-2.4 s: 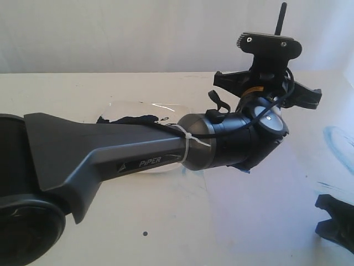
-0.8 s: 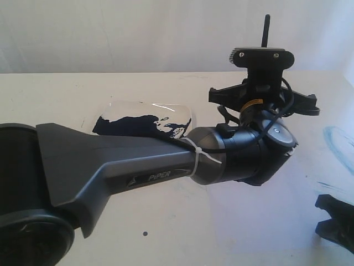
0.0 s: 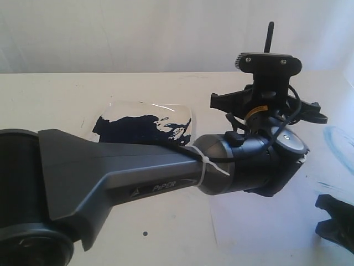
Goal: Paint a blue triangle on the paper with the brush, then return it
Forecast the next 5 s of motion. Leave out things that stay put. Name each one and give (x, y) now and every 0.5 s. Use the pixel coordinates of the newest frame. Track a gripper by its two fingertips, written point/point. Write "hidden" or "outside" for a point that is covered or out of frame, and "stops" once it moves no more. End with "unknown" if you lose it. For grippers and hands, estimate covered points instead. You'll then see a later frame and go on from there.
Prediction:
black paintbrush: (258, 94) (259, 99) (262, 100) (264, 99) (265, 99) hidden hidden (125, 51) (69, 60) (65, 76) (75, 91)
robot's left gripper: (259, 86)/(271, 85) (259, 89)/(271, 89) (261, 89)/(273, 89) (264, 95)/(277, 94) (264, 88)/(278, 87) (283, 55)/(296, 61) (202, 40)/(213, 44) (124, 11)/(136, 10) (55, 29)/(61, 24) (65, 75)/(69, 69) (71, 81)/(74, 74)

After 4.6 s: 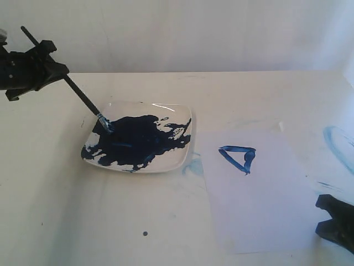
black paintbrush: (67, 80) (76, 94) (85, 108) (89, 113) (90, 113) (93, 118) (95, 122) stops
robot's left gripper: (66, 74)/(70, 68) (71, 85)/(75, 78) (81, 101)/(83, 94) (83, 107)/(86, 100) (86, 107)/(89, 100) (88, 111)/(91, 104) (91, 117)/(94, 109) (90, 124)/(97, 107) (71, 79)/(72, 77) outside outside

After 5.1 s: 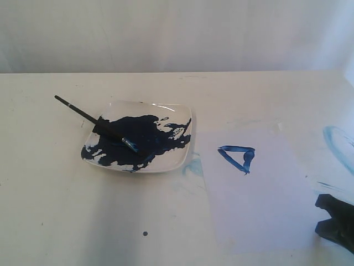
robot's right gripper: (318, 229)/(318, 229) (318, 229)/(318, 229) (318, 229)/(318, 229) (318, 229)/(318, 229) (318, 229)/(318, 229) (318, 229)/(318, 229) (318, 229)/(318, 229) (318, 229)/(318, 229) (318, 229)/(318, 229) (320, 227)/(320, 227) (332, 167)/(332, 167)

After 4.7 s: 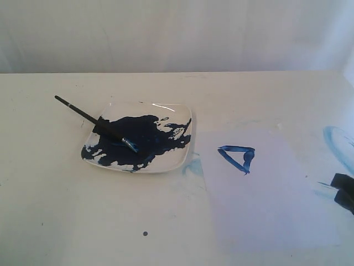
robot's right gripper: (333, 200)/(333, 200) (320, 151)/(320, 151) (342, 120)/(342, 120) outside outside outside outside outside outside outside outside

